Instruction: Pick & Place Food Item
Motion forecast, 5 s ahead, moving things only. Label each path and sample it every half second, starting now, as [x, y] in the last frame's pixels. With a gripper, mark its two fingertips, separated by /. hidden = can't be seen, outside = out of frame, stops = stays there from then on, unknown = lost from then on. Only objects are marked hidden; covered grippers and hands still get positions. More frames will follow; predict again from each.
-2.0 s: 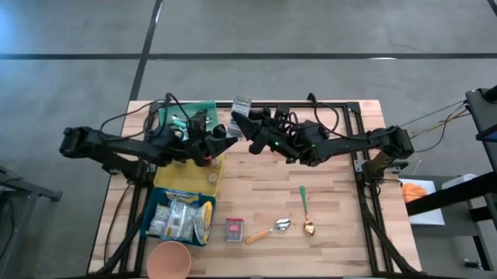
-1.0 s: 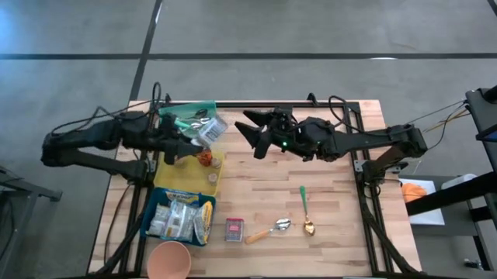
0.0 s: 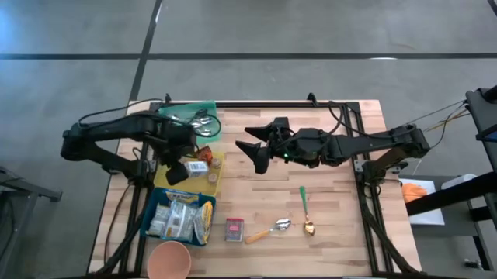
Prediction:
white-capped spice bottle: [193, 168] [186, 169] [181, 172] stops

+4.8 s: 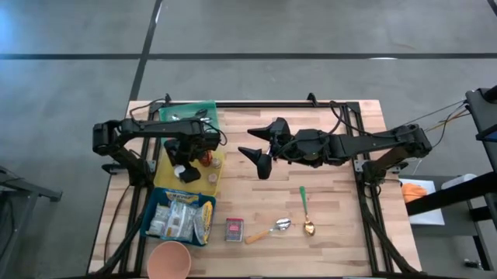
robot's left gripper: [173, 166]/[181, 180] [180, 158]/[188, 172] [191, 150]/[200, 164] [210, 154]/[219, 167] [216, 163]/[223, 177] [215, 166]/[221, 181] [226, 163]/[229, 179] stops
robot's right gripper: [239, 148]/[248, 132] [241, 151]/[250, 135] [254, 163]/[261, 146] [279, 177]/[292, 167] [295, 200]/[311, 193] [298, 213]/[314, 205] [300, 214]/[316, 207] [302, 214]/[313, 210] [303, 214]/[310, 211] [304, 215]/[310, 213] [305, 214]/[305, 214]

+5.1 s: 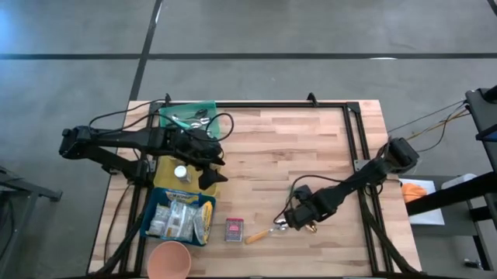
gold spoon with green handle: [304, 211] [289, 202] [275, 192] [266, 185] [266, 184] [260, 176] [246, 156] [231, 136] [205, 115] [191, 121] [191, 122]
robot's left gripper: [225, 164]/[227, 180] [225, 166]/[233, 174] [236, 168]/[243, 174] [249, 172]/[257, 176] [254, 175]/[261, 178] [257, 178]/[257, 178] [255, 176]/[256, 176] [240, 154]/[241, 154] [200, 114]/[200, 114] [185, 118]/[185, 118] [186, 122]/[186, 122]
robot's right gripper: [303, 212]/[303, 212] [284, 205]/[284, 205] [270, 191]/[270, 191] [266, 186]/[266, 186] [265, 186]/[266, 186] [264, 185]/[264, 185] [263, 187]/[264, 185] [254, 185]/[262, 174] [257, 187]/[265, 174] stops

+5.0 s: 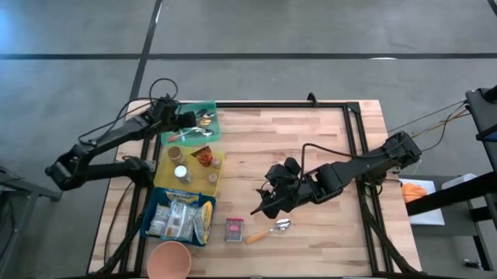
robot's left gripper: [186, 122]/[186, 122] [182, 131]/[182, 131] [181, 132]/[182, 132] [184, 138]/[185, 138] [184, 139]/[184, 139] [182, 137]/[186, 138] [184, 134]/[192, 136] [175, 153]/[180, 160] [179, 168]/[183, 176] [192, 175]/[195, 183] [197, 170]/[201, 177]
robot's right gripper: [257, 190]/[265, 177] [258, 190]/[266, 177] [258, 191]/[265, 178] [258, 191]/[265, 178] [258, 191]/[265, 178] [258, 191]/[265, 178] [258, 191]/[265, 178] [268, 215]/[269, 200] [274, 218]/[273, 208] [281, 227]/[277, 219] [274, 233]/[270, 225]

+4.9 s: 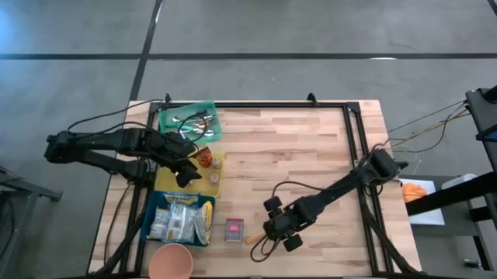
silver spoon with wooden handle: [269, 231] [267, 228] [266, 226] [257, 200] [246, 167] [245, 163] [244, 160] [242, 154] [240, 146] [226, 140] [209, 134]
robot's left gripper: [197, 170]/[201, 177] [197, 170]/[201, 178] [197, 170]/[201, 177] [203, 165]/[209, 170] [214, 158]/[220, 161] [228, 151]/[234, 153] [230, 151]/[234, 153] [234, 151]/[235, 151] [230, 142]/[231, 142] [198, 118]/[199, 118] [186, 119]/[187, 119]
robot's right gripper: [275, 231]/[271, 223] [276, 232]/[273, 227] [273, 223]/[273, 223] [265, 198]/[265, 197] [253, 172]/[253, 171] [249, 164]/[249, 163] [248, 163]/[248, 162] [247, 162]/[248, 161] [243, 162]/[248, 152] [242, 158]/[248, 147] [243, 159]/[250, 148]

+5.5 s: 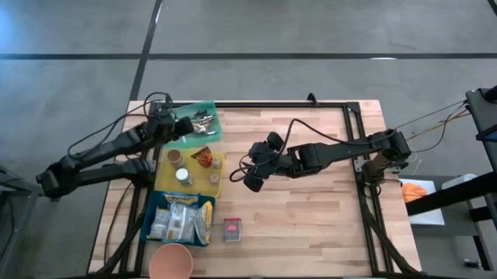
robot's left gripper: [187, 126]/[188, 126] [187, 129]/[188, 129] [184, 134]/[187, 132] [183, 134]/[186, 132] [185, 135]/[187, 133] [184, 135]/[187, 133] [185, 136]/[187, 134] [184, 139]/[189, 136] [183, 141]/[192, 135] [183, 138]/[193, 134] [190, 131]/[200, 130]
robot's right gripper: [243, 162]/[250, 151] [244, 163]/[250, 151] [244, 163]/[250, 152] [244, 164]/[250, 153] [243, 166]/[250, 155] [243, 169]/[249, 158] [242, 169]/[248, 157] [241, 169]/[247, 157] [242, 169]/[247, 157] [242, 169]/[247, 157] [242, 175]/[248, 162]

